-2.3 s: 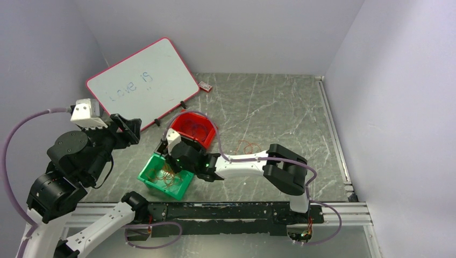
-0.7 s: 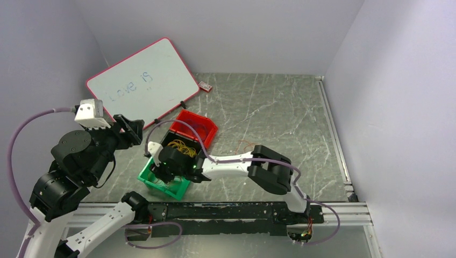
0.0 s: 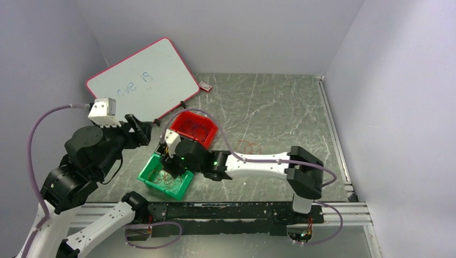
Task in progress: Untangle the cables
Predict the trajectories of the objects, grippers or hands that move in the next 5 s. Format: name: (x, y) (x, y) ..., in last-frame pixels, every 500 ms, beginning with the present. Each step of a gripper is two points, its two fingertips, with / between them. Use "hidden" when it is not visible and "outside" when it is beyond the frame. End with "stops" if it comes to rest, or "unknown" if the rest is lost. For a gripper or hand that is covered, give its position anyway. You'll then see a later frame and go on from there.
robot's left gripper: (133, 123)/(152, 122) (160, 127)/(177, 128) (174, 129)/(189, 131) stops
robot's right gripper: (164, 167)/(171, 158) (222, 138)/(231, 135) (246, 148)/(257, 147) (246, 152)/(255, 154) (243, 149)/(251, 152) (243, 151)/(249, 153) (241, 150)/(250, 152) (240, 154)/(248, 157) (239, 153)/(247, 156) (243, 152)/(248, 154) (248, 148)/(248, 148)

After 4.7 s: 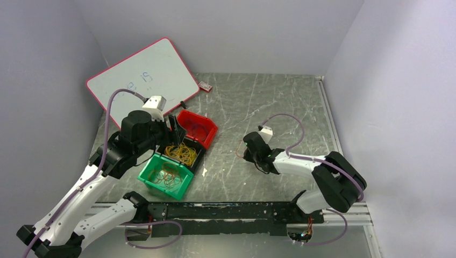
thin orange cable: (248, 152) (251, 146) (247, 132) (238, 123) (209, 135) (177, 148) (168, 163) (163, 169) (162, 172) stops
robot's left gripper: (171, 129)/(186, 131) (171, 129)/(187, 131) (174, 127)/(190, 130) (182, 125)/(196, 129) (153, 113)/(171, 115) (123, 124)/(141, 121) (121, 128)/(139, 125) stops
robot's right gripper: (245, 153)/(247, 153) (251, 139)/(251, 139) (255, 109)/(255, 109) (247, 103)/(247, 103) (216, 121)/(216, 121) (181, 136)/(181, 136) (167, 141)/(167, 141) (160, 143)/(160, 143) (164, 151)/(164, 151) (167, 167)/(167, 167) (170, 174)/(170, 174)

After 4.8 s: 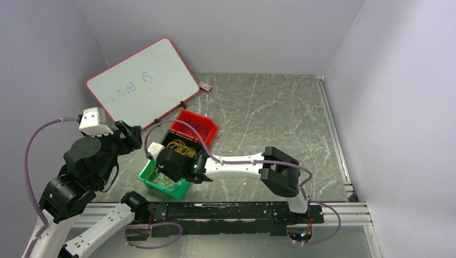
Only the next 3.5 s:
robot's left gripper: (121, 129)/(140, 126) (121, 130)/(140, 126) (122, 130)/(141, 126) (129, 130)/(149, 128) (135, 129)/(154, 128) (146, 129)/(164, 128) (147, 133)/(165, 132) (147, 137)/(167, 136)
robot's right gripper: (169, 172)/(169, 172) (173, 180)/(174, 178) (165, 177)/(170, 169) (167, 162)/(171, 157) (183, 160)/(189, 155) (216, 134)/(229, 128) (244, 139)/(267, 132) (251, 144)/(273, 139)

